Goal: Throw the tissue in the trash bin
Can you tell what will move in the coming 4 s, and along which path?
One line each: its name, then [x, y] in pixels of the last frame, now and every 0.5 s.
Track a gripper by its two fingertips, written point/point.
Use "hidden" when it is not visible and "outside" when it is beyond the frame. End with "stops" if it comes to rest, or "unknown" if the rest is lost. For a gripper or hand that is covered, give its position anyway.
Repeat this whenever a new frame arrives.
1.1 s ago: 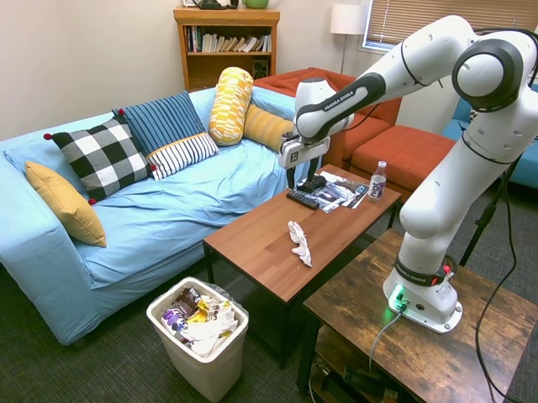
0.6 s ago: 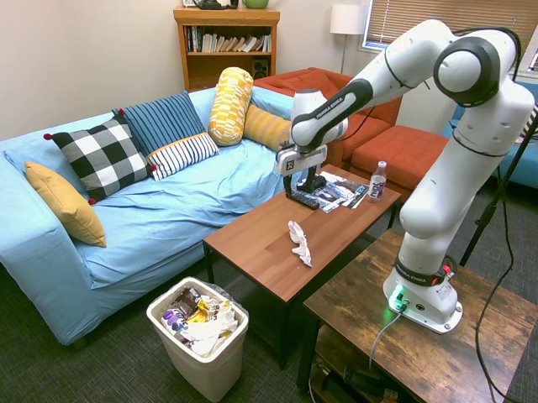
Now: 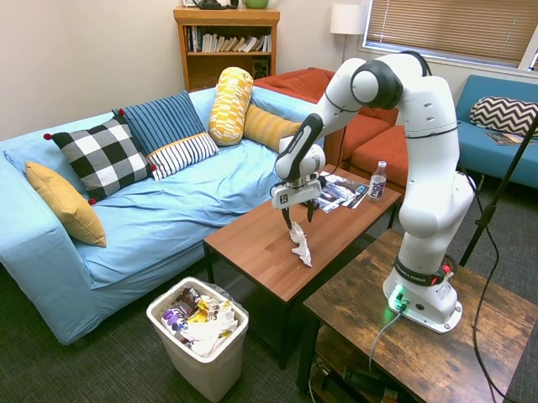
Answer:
crumpled white tissue: [300, 243] [300, 243] [300, 243] [301, 242] [289, 238] [272, 233] [255, 228] [223, 261] [210, 283]
robot gripper: [291, 228]/[309, 222] [289, 243]/[308, 236] [293, 244]/[309, 238] [296, 241]/[305, 237] [283, 236]/[289, 233] [263, 231]/[267, 229] [242, 227]/[245, 225] [211, 260]/[214, 258] [196, 282]/[200, 280]

